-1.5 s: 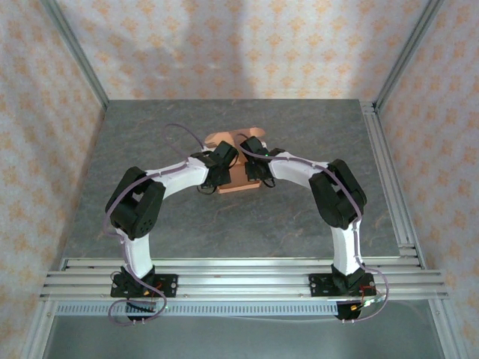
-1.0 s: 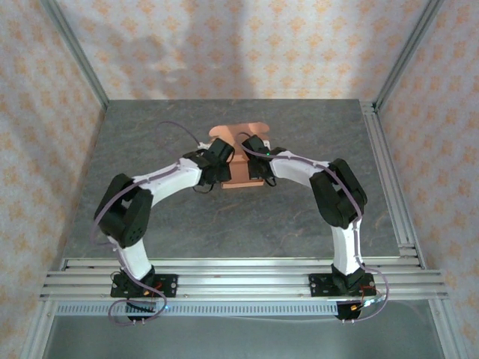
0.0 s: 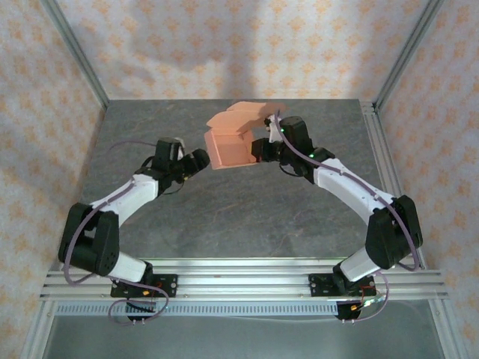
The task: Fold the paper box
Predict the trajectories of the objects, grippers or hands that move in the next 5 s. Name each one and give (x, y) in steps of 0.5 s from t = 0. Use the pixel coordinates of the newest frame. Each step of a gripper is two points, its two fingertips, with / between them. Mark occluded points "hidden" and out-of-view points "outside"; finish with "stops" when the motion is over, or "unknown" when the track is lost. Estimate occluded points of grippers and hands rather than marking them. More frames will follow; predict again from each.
pink paper box: (237, 135) (237, 138) (237, 142) (239, 141) (242, 140) (252, 155) (256, 158) stops
robot's left gripper: (191, 169)/(207, 158) (221, 157)/(234, 151) (222, 160)/(235, 153) (229, 159)/(241, 153) (217, 168)/(232, 158) (192, 174)/(209, 163) (185, 176)/(205, 167) (185, 174)/(205, 167) (196, 164)/(218, 163) (209, 140)/(229, 147) (209, 152)/(228, 160)
robot's right gripper: (251, 147)/(252, 147) (246, 154)/(247, 154) (250, 153)/(250, 153) (251, 149)/(251, 149) (259, 147)/(259, 147) (273, 162)/(273, 162) (275, 175)/(276, 175) (267, 168)/(283, 170) (280, 156)/(296, 158) (286, 147)/(300, 140) (284, 143)/(290, 138)

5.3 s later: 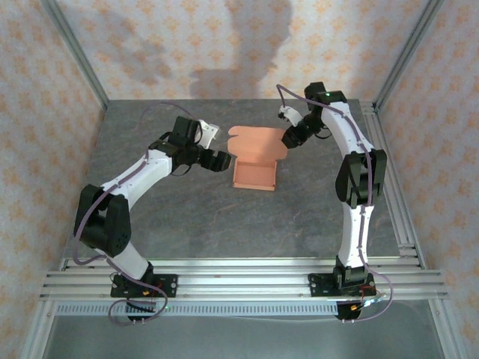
pink paper box: (257, 156) (257, 157) (256, 156) (249, 163) (249, 162) (250, 160) (251, 157) (251, 153) (256, 155) (255, 158) (255, 162)
robot's left gripper: (209, 152)/(228, 160) (210, 153)/(229, 161) (210, 151)/(229, 160) (212, 140)/(223, 150) (220, 149)/(224, 153) (223, 154)/(223, 155) (228, 147)/(228, 147) (231, 141)/(231, 141) (235, 143)/(235, 143) (237, 149)/(237, 149) (238, 151)/(238, 151)
robot's right gripper: (284, 146)/(287, 142) (281, 148)/(283, 146) (281, 149)/(281, 149) (274, 153)/(274, 153) (274, 155)/(274, 155) (274, 154)/(274, 154) (275, 147)/(275, 147) (274, 145)/(274, 145) (277, 147)/(277, 147) (277, 154)/(277, 154) (277, 157)/(277, 157)

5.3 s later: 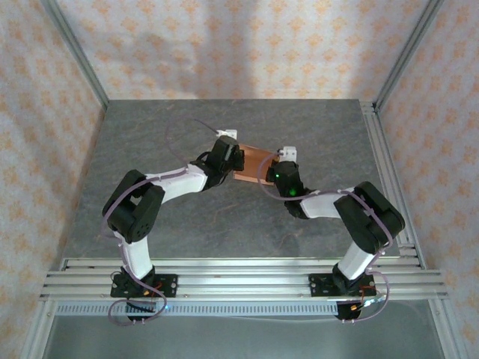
pink paper box: (254, 165) (255, 164) (258, 164) (258, 169) (257, 172) (256, 172) (256, 173) stops
robot's left gripper: (238, 153)/(238, 153) (236, 157)/(236, 157) (236, 158)/(236, 158) (235, 163)/(238, 163) (218, 169)/(243, 175) (208, 157)/(233, 157) (220, 164)/(240, 161) (233, 171)/(241, 170) (230, 176)/(241, 174) (227, 169)/(237, 168) (232, 172)/(235, 172)
robot's right gripper: (276, 160)/(277, 160) (272, 162)/(275, 162) (269, 157)/(292, 156) (279, 145)/(304, 149) (278, 147)/(301, 155) (266, 161)/(285, 166) (266, 170)/(283, 172) (269, 168)/(281, 173) (268, 173)/(276, 176) (268, 165)/(280, 170) (270, 170)/(282, 174)

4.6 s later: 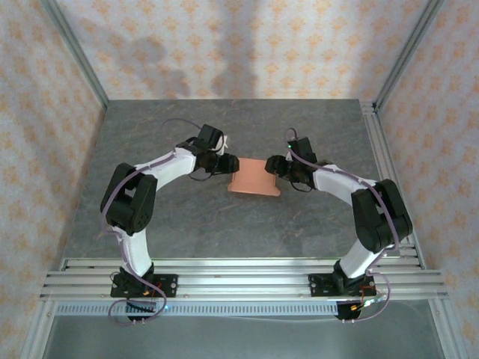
pink paper box: (254, 177) (253, 175) (253, 173) (252, 171) (252, 168) (252, 167) (259, 159) (264, 149) (270, 141) (266, 145) (266, 151)
robot's left gripper: (228, 169)/(237, 168) (232, 172)/(235, 172) (230, 171)/(231, 170) (230, 170)/(231, 170) (230, 170)/(230, 170) (223, 173)/(231, 170) (207, 160)/(227, 160) (202, 140)/(227, 155) (222, 145)/(237, 170) (235, 145)/(242, 168) (241, 150)/(243, 166)
robot's right gripper: (269, 166)/(281, 171) (270, 170)/(282, 174) (268, 167)/(282, 173) (264, 162)/(277, 171) (260, 164)/(268, 171) (261, 163)/(266, 169) (266, 157)/(271, 162) (275, 145)/(280, 151) (284, 136)/(287, 142) (280, 144)/(281, 151) (281, 149)/(281, 156)

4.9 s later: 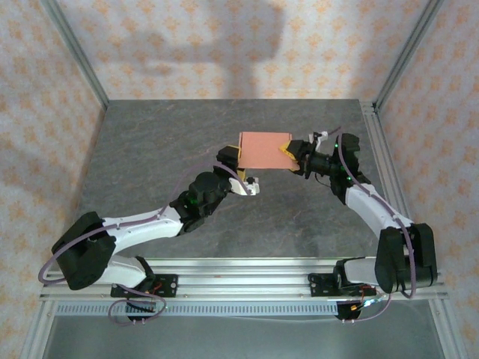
pink paper box: (266, 150) (265, 153) (265, 154) (264, 155) (258, 164) (249, 179) (242, 191) (242, 193) (242, 195) (242, 197) (246, 193)
robot's left gripper: (240, 149)/(243, 166) (241, 151)/(243, 164) (240, 153)/(242, 165) (240, 155)/(242, 164) (237, 157)/(239, 167) (225, 178)/(228, 188) (219, 192)/(221, 202) (220, 196)/(222, 205) (221, 196)/(223, 205) (221, 196)/(223, 205) (223, 193)/(225, 202)
robot's right gripper: (281, 149)/(281, 157) (281, 149)/(281, 157) (280, 152)/(280, 160) (279, 153)/(279, 161) (282, 146)/(283, 162) (294, 155)/(307, 166) (285, 180)/(302, 172) (270, 191)/(278, 182) (268, 187)/(270, 184) (269, 186)/(269, 186) (272, 181)/(272, 181)

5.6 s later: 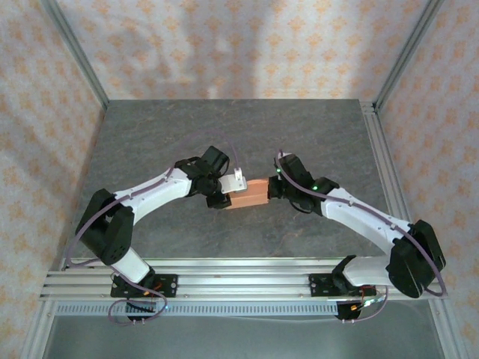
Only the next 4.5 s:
robot's left gripper: (226, 192)/(228, 202) (226, 192)/(229, 202) (224, 181)/(232, 202) (215, 178)/(232, 199) (219, 177)/(232, 185) (225, 178)/(233, 182) (225, 179)/(227, 179) (228, 175)/(228, 175) stops

